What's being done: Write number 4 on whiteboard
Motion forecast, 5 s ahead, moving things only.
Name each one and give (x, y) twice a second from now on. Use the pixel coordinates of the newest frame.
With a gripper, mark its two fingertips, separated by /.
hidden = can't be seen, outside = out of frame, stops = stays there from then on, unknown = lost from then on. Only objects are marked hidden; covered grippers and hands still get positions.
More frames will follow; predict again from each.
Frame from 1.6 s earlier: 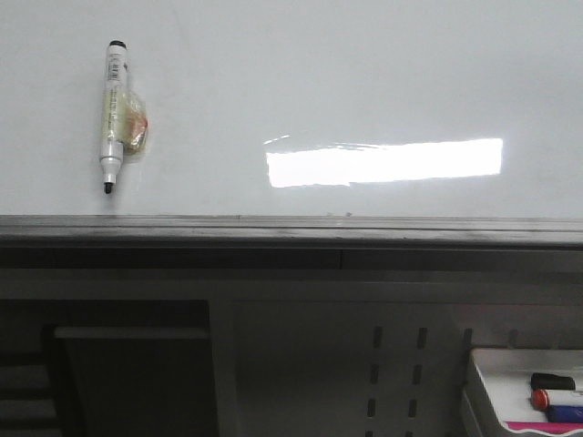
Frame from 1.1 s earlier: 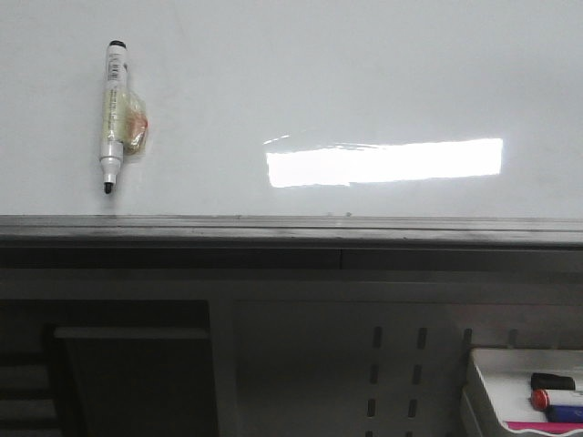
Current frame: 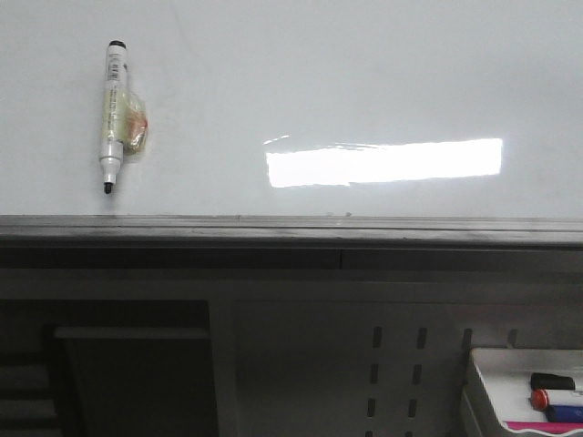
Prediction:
white marker with taped magnet: (115, 117) (115, 117) (115, 117) (115, 117) (115, 117) (117, 116) (126, 113) (177, 105) (212, 102) (228, 91) (225, 93)
left gripper: outside outside outside outside (90, 135)/(33, 114) (131, 156)/(83, 116) (133, 152)/(111, 129) (158, 155)/(144, 125) (175, 158)/(169, 113) (189, 150)/(182, 98) (186, 151)/(179, 98)
right gripper: outside outside outside outside outside outside outside outside (437, 46)/(502, 50) (211, 66)/(305, 59) (219, 91)/(251, 91)

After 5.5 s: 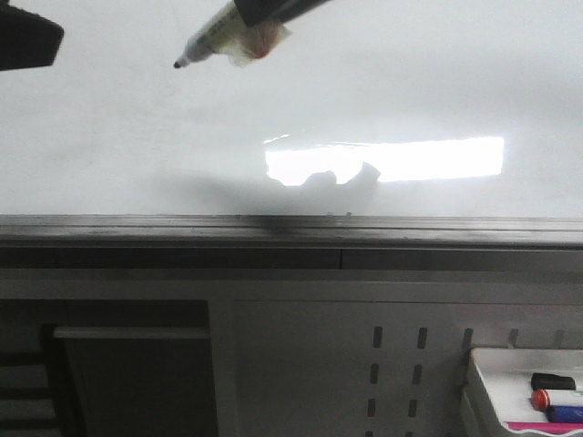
white marker with taped magnet: (240, 20) (232, 40) (245, 72) (266, 62) (236, 104) (190, 103) (140, 87) (90, 70) (67, 89) (79, 106) (82, 109)
left gripper: (57, 48)/(41, 29) (41, 46)/(25, 27) (41, 46)/(25, 27) (41, 46)/(25, 27) (69, 74)/(44, 36) (111, 118)/(71, 57) (109, 123)/(65, 76) (107, 128)/(59, 96) (76, 107)/(56, 66) (71, 69)/(28, 73) outside
right gripper: (243, 14)/(278, 15) outside (239, 63)/(267, 64) (261, 51)/(289, 52) (230, 95)/(261, 92) (192, 89)/(239, 85) (161, 59)/(241, 55) (130, 29)/(243, 25) outside outside outside

